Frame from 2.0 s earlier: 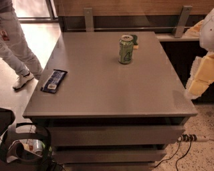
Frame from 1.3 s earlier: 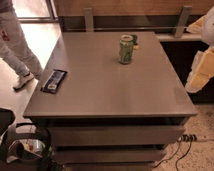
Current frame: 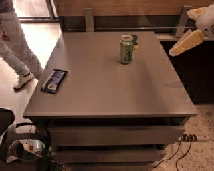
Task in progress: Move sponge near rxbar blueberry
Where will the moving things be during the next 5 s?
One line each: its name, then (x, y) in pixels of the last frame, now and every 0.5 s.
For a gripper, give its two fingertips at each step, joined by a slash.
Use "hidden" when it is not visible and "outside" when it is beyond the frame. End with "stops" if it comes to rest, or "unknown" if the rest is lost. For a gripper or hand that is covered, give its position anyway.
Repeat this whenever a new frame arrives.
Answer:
robot gripper with yellow fingers: (171, 53)/(188, 13) (164, 51)/(184, 18) (160, 50)/(180, 20) (156, 49)/(175, 21) (149, 49)/(168, 23) (143, 49)/(161, 26) (138, 51)/(156, 31) (133, 50)/(151, 32) (129, 49)/(147, 33) (126, 49)/(143, 34) (125, 49)/(137, 36)

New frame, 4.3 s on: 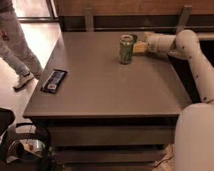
green and yellow sponge: (132, 42) (130, 42) (128, 41) (128, 41) (129, 38) (131, 34) (137, 23) (143, 19) (147, 15) (142, 20) (138, 24)
robot gripper with yellow fingers: (127, 49)/(144, 33) (125, 49)/(139, 35) (124, 48)/(133, 38) (123, 47)/(129, 38) (123, 44)/(130, 35) (125, 40)/(132, 30) (131, 30)/(140, 19) (136, 26)/(146, 14) (140, 23)/(150, 11) (136, 28)/(146, 15) (132, 34)/(142, 19)

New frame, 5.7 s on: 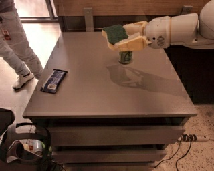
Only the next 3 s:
green and yellow sponge: (115, 37) (109, 43) (100, 50) (89, 63) (86, 78) (88, 83) (87, 83)
robot gripper with yellow fingers: (114, 47)/(120, 29) (107, 53)/(114, 35) (97, 61)/(104, 42) (86, 74)/(93, 55) (83, 88)/(90, 70) (85, 94)/(92, 76) (84, 94)/(92, 76)

